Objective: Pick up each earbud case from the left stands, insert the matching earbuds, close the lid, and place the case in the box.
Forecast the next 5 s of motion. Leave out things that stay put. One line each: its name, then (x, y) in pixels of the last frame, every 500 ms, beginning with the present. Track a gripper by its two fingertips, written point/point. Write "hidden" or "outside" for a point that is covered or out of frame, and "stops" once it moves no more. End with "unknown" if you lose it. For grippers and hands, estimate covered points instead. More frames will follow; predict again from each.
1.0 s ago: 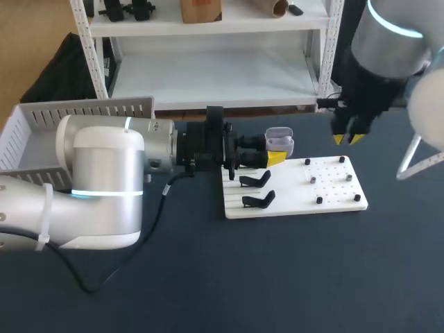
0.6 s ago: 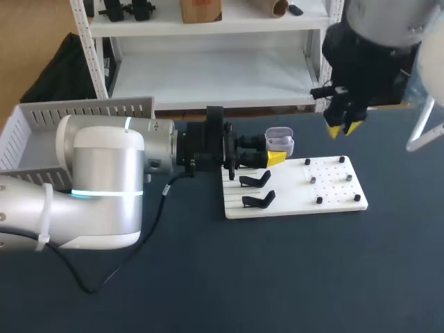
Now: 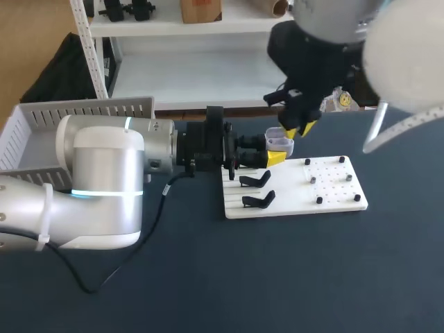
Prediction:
small lavender earbud: (297, 135) (282, 137) (280, 137) (278, 140) stops
robot's right gripper: (293, 135)/(301, 132) (276, 137)/(284, 134) (274, 135)/(281, 131) (274, 140)/(281, 136) (273, 139)/(280, 136) (272, 142)/(279, 138) (271, 143)/(280, 138) (269, 144)/(281, 138) (269, 144)/(282, 138) (267, 129)/(281, 122) (278, 110)/(293, 107)

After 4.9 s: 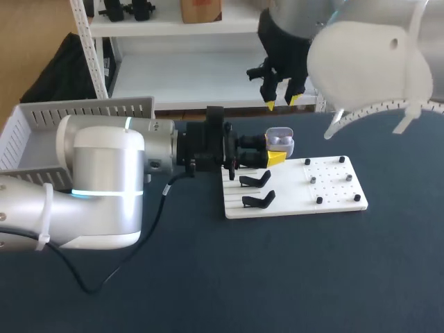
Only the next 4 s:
lavender earbud case: (280, 143) (280, 143) (280, 145) (275, 138) (228, 121) (171, 101) (114, 114) (103, 120) (107, 128)
robot's left gripper: (283, 146)/(284, 154) (283, 146)/(284, 154) (283, 147)/(284, 155) (280, 143)/(282, 151) (247, 120)/(249, 129) (174, 101)/(176, 109) (109, 116)/(113, 123) (103, 125)/(107, 130) (106, 131)/(110, 134)
robot's right gripper: (273, 106)/(288, 102) (282, 126)/(296, 123) (289, 130)/(304, 127) (308, 110)/(330, 112) (313, 119)/(356, 130) (312, 129)/(356, 141) (310, 133)/(355, 146) (308, 136)/(353, 149) (305, 139)/(350, 153)

